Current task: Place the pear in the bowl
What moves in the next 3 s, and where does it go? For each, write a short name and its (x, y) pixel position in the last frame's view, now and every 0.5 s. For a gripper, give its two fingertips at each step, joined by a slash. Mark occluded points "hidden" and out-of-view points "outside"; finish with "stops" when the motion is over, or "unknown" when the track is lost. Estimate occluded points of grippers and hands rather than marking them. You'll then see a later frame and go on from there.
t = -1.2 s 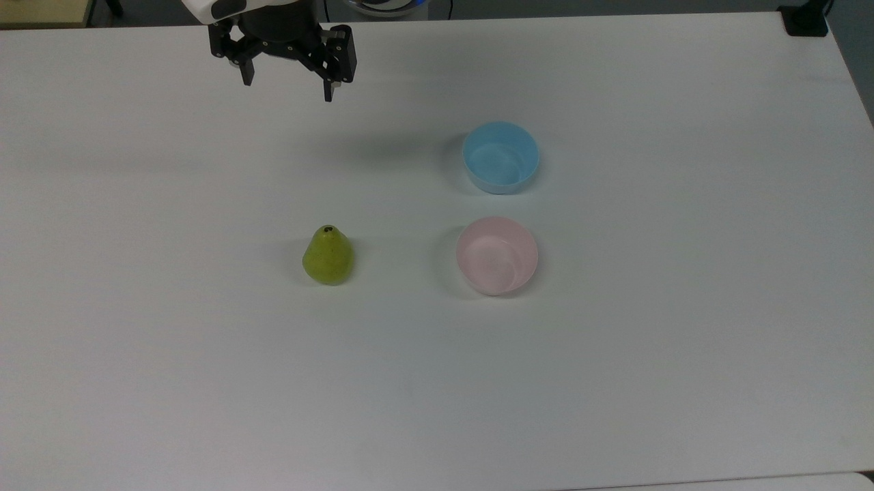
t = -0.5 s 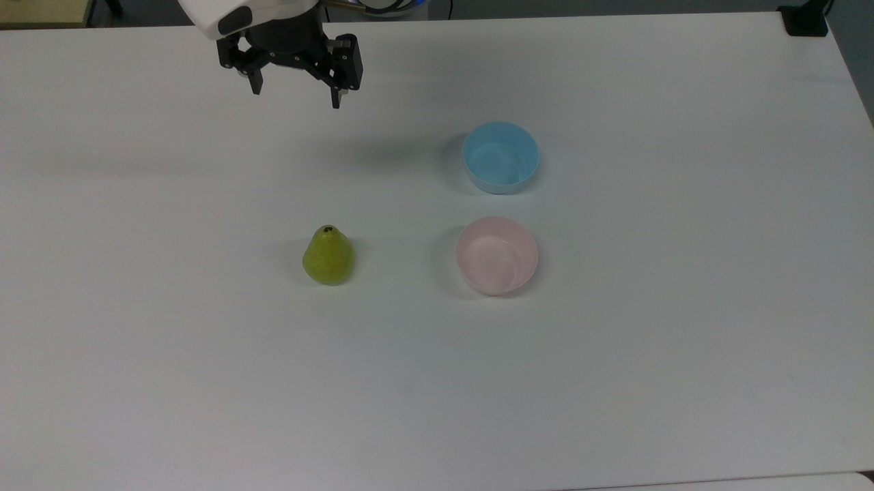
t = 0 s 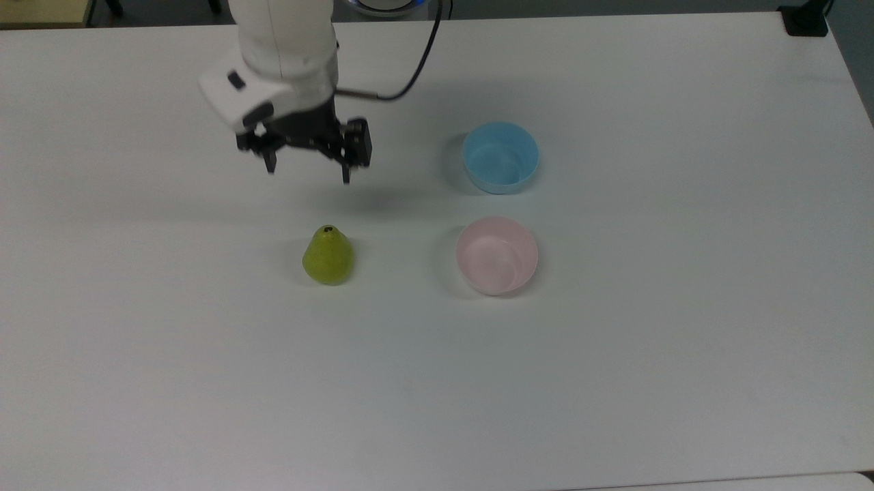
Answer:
green pear: (328, 256) (328, 256) (328, 256) (329, 253) (434, 238) (492, 244) (504, 256)
gripper: (277, 170)/(345, 179) (299, 235)/(360, 239) (312, 249)/(362, 251) (309, 248)/(352, 250) (405, 233)/(451, 233) (482, 236)/(524, 234) (484, 240)/(533, 237)

